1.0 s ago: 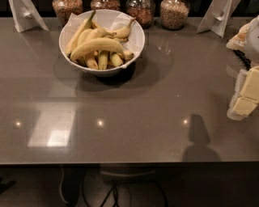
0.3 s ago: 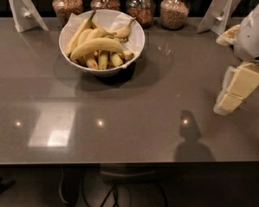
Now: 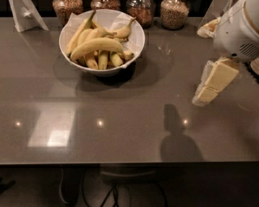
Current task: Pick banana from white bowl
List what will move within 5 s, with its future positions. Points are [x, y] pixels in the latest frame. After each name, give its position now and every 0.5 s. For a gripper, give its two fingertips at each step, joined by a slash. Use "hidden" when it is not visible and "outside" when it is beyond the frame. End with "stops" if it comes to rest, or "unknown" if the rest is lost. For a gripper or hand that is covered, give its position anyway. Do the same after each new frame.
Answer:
robot gripper: [197, 103]/[199, 33] [174, 91]/[178, 24] [161, 82]/[166, 17] [144, 77]/[148, 11] [126, 71]/[128, 10] [112, 63]/[112, 13] [105, 56]/[105, 23] [102, 60]/[101, 29] [101, 61]/[100, 34] [103, 59]/[102, 37] [103, 56]/[104, 40]

